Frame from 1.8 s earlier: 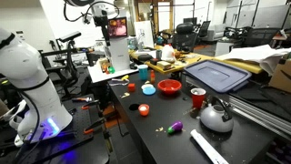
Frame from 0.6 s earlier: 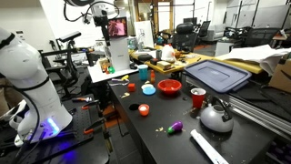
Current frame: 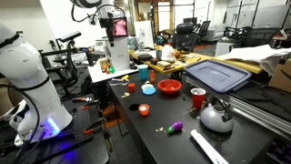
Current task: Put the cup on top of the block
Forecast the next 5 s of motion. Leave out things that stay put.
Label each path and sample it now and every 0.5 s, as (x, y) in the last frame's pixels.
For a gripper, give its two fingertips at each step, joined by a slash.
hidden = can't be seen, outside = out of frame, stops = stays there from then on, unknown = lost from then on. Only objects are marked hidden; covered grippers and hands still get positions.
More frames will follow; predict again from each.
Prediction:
gripper: (113, 46)/(111, 42) (118, 50)/(116, 46) (127, 55)/(124, 51) (138, 60)/(136, 57) (148, 68)/(147, 64) (151, 77)/(151, 71) (155, 86)/(156, 80) (154, 94)/(156, 87) (145, 100)/(149, 93) (136, 104)/(142, 97) (132, 106)/(141, 99)

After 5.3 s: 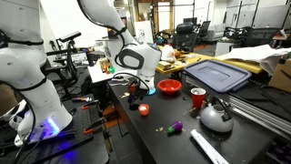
small orange cup: (144, 110) (144, 110) (144, 110) (145, 110) (148, 102) (153, 87) (154, 75) (150, 70) (143, 68) (139, 70) (134, 73)
gripper: (132, 107)/(141, 100) (134, 109)/(143, 102) (135, 112)/(145, 105) (141, 111)/(147, 107) (146, 105)/(150, 101) (152, 87)/(154, 83) (155, 74)/(155, 71) (152, 69)/(150, 66) (145, 69)/(143, 66) (141, 69)/(139, 67) (137, 72)/(134, 70)

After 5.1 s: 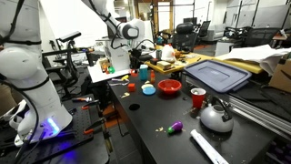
small orange cup: (134, 73) (131, 78) (130, 82) stops
gripper: (136, 73)/(133, 71) (132, 79)/(129, 77) (131, 82)/(128, 80) (133, 82)/(130, 80) (133, 81)/(131, 79) (133, 81)/(130, 79) (134, 80)/(129, 77) (135, 79)/(130, 76) (142, 72)/(138, 68) (148, 65)/(144, 62) (148, 59)/(144, 55)

